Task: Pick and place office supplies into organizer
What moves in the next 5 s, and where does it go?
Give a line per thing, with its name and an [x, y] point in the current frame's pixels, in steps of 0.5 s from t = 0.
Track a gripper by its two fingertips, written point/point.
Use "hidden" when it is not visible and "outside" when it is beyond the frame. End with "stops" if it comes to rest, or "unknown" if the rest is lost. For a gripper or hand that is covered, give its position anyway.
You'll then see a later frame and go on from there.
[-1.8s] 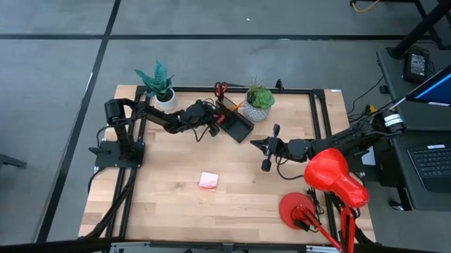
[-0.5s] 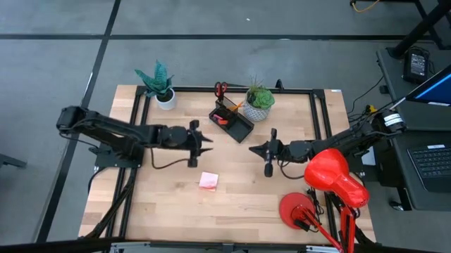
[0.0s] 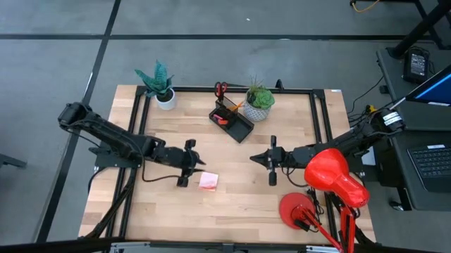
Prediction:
pink sticky note pad: [209, 181] [209, 181] [209, 181] [209, 181] [209, 180] [209, 178] [209, 176] [211, 178] [215, 175] [219, 167] [223, 158]
robot's left gripper: [206, 164]/[205, 169] [205, 181]/[204, 187] [204, 184]/[203, 192] [204, 182]/[203, 189] [204, 181]/[203, 189] [204, 180]/[203, 186] [204, 182]/[203, 183] [205, 184]/[205, 184] [208, 180]/[208, 180] [212, 170]/[212, 170] [217, 161]/[217, 161]
robot's right gripper: [250, 159]/[250, 158] [251, 162]/[251, 161] [251, 162]/[251, 161] [251, 162]/[251, 161] [251, 162]/[251, 161] [251, 162]/[251, 161] [251, 162]/[251, 161] [251, 162]/[251, 161] [251, 162]/[251, 162] [247, 159]/[248, 158] [240, 157]/[241, 151]

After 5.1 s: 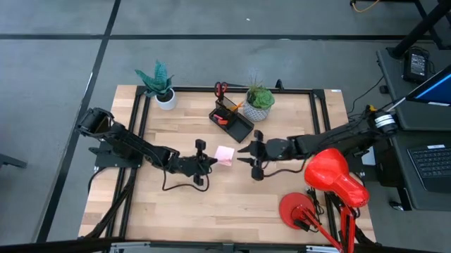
robot's right gripper: [238, 159]/[239, 153] [228, 166]/[228, 159] [228, 166]/[228, 159] [229, 162]/[229, 156] [228, 165]/[228, 158] [227, 165]/[227, 158] [227, 161]/[228, 156] [228, 159]/[228, 158] stops

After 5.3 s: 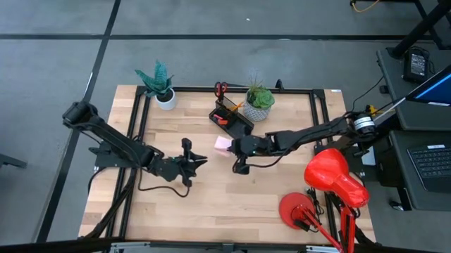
pink sticky note pad: [224, 146] [229, 139] [233, 132] [237, 124] [239, 123] [237, 126] stops
robot's left gripper: [208, 157]/[208, 160] [199, 156]/[199, 156] [192, 148]/[192, 148] [193, 145]/[193, 145] [193, 145]/[193, 145] [193, 145]/[193, 145] [193, 144]/[193, 145] [193, 143]/[193, 143] [189, 131]/[189, 131] [175, 121]/[175, 121] [175, 123]/[175, 123]
robot's right gripper: [228, 150]/[228, 150] [232, 142]/[232, 142] [239, 130]/[239, 130] [242, 128]/[242, 128] [242, 128]/[242, 128] [240, 130]/[240, 129] [239, 131]/[241, 127] [237, 129]/[239, 125] [239, 119]/[239, 119] [240, 123]/[240, 123] [254, 131]/[254, 130]

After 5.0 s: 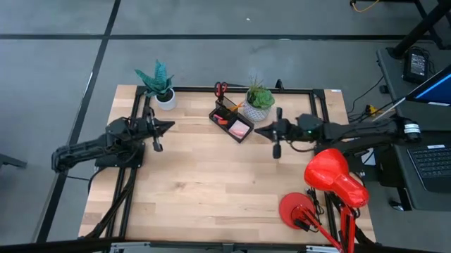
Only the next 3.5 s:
robot's right gripper: [254, 131]/[254, 130] [265, 138]/[265, 138] [277, 137]/[277, 137] [277, 143]/[277, 143] [277, 147]/[277, 146] [277, 147]/[277, 146] [284, 155]/[283, 153] [284, 156]/[283, 154]

